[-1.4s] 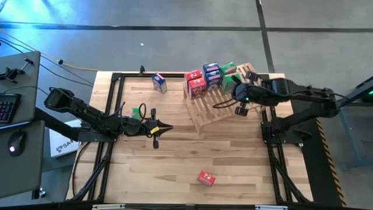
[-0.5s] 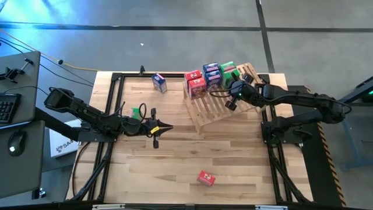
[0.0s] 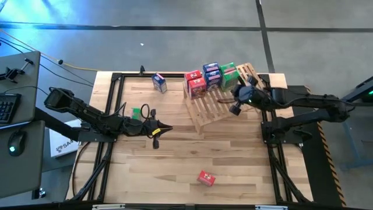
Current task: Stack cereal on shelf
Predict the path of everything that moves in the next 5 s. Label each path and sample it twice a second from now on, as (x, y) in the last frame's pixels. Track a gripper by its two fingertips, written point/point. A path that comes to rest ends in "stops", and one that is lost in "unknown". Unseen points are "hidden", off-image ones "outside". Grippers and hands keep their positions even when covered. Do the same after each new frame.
green cereal box: (137, 116) (137, 116) (137, 116) (137, 116) hidden hidden (137, 116) (140, 119) (154, 131) (173, 151) (173, 153)
robot's left gripper: (173, 127)/(173, 128) (174, 125)/(174, 126) (173, 124)/(173, 124) (166, 127)/(166, 129) (139, 120)/(145, 125) (130, 118)/(139, 123) (130, 114)/(140, 120) (133, 116)/(139, 121) (152, 129)/(155, 136) (169, 146)/(170, 153) (171, 150)/(171, 158)
robot's right gripper: (231, 91)/(231, 91) (221, 116)/(221, 116) (218, 132)/(218, 132) (218, 133)/(218, 133) (218, 133)/(218, 133) (218, 133)/(218, 133) (218, 133)/(218, 133) (218, 133)/(218, 133) (216, 139)/(216, 139) (202, 160)/(202, 150) (187, 161)/(186, 149)

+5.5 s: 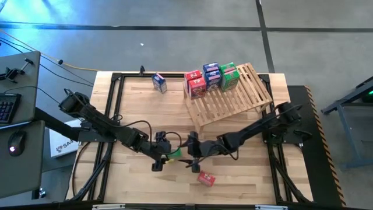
green cereal box: (174, 153) (174, 153) (173, 154) (173, 156) (174, 157) (181, 153) (205, 134) (227, 107) (233, 94) (231, 91) (231, 89)
robot's left gripper: (172, 149)/(171, 159) (172, 149)/(171, 159) (172, 149)/(171, 159) (168, 153)/(166, 163) (172, 135)/(169, 144) (168, 125)/(166, 131) stops
robot's right gripper: (178, 160)/(178, 148) (176, 158)/(176, 146) (176, 158)/(175, 151) (176, 159)/(176, 152) (178, 161)/(177, 155) (181, 158)/(179, 151) (218, 131)/(216, 123) (243, 100)/(244, 93) (236, 98)/(237, 92) (233, 96)/(235, 87) (238, 90)/(241, 81)

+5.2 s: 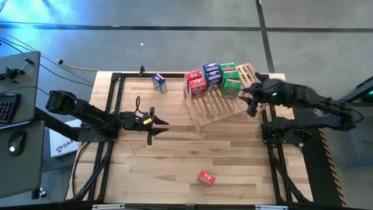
robot's left gripper: (169, 125)/(169, 129) (171, 120)/(171, 122) (171, 117)/(171, 118) (170, 114)/(170, 114) (173, 112)/(173, 113) (174, 107)/(174, 107) (172, 96)/(173, 97) (164, 87)/(168, 92) (162, 72)/(165, 75) (156, 65)/(156, 65) (155, 65)/(155, 65)
robot's right gripper: (239, 96)/(241, 91) (236, 94)/(237, 93) (238, 91)/(238, 91) (239, 103)/(239, 103) (233, 122)/(233, 122) (233, 136)/(233, 136) (230, 142)/(230, 142) stops

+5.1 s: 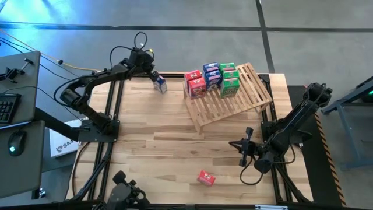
blue cereal box: (159, 83) (161, 86) (163, 89) (164, 89) (164, 89) (164, 89) (163, 90) (162, 102) (164, 122) (173, 135) (180, 144)
robot's left gripper: (154, 65)/(154, 65) (156, 81)/(156, 81) (159, 94)/(159, 94) (160, 89)/(161, 94) (160, 80)/(164, 89) (159, 80)/(162, 89) (161, 86)/(163, 91) (158, 95)/(159, 100) (161, 117)/(161, 122) (173, 133)/(173, 139) (178, 139)/(177, 145)

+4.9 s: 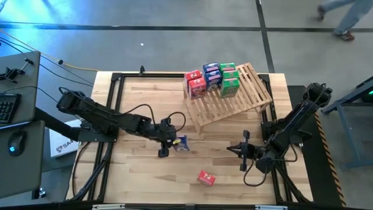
blue cereal box: (181, 143) (179, 147) (177, 147) stops
robot's left gripper: (178, 138)/(178, 144) (177, 141)/(177, 148) (177, 141)/(176, 150) (170, 145)/(169, 154) (166, 145)/(165, 149) (167, 138)/(166, 139) stops
robot's right gripper: (227, 149)/(227, 149) (227, 149)/(227, 149) (227, 149)/(227, 149) (225, 152)/(225, 151) (216, 154)/(217, 144) (195, 161)/(195, 149) (188, 158)/(188, 145) (187, 159)/(187, 146) (183, 161)/(184, 143) (175, 155)/(177, 139) (172, 150)/(176, 138)

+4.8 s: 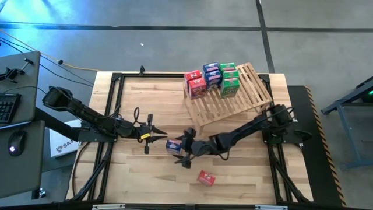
blue cereal box: (174, 147) (174, 146) (174, 150) (174, 151) (174, 151) (174, 150) (174, 150) (175, 152) (182, 141) (199, 113) (209, 96)
robot's right gripper: (172, 154)/(175, 139) (173, 149)/(175, 140) (173, 153)/(174, 145) (180, 156)/(179, 147) (174, 154)/(175, 141) (174, 154)/(174, 142) (174, 151)/(174, 144) (174, 153)/(174, 148) (180, 150)/(180, 144) (207, 108)/(208, 102) (211, 97)/(212, 91)

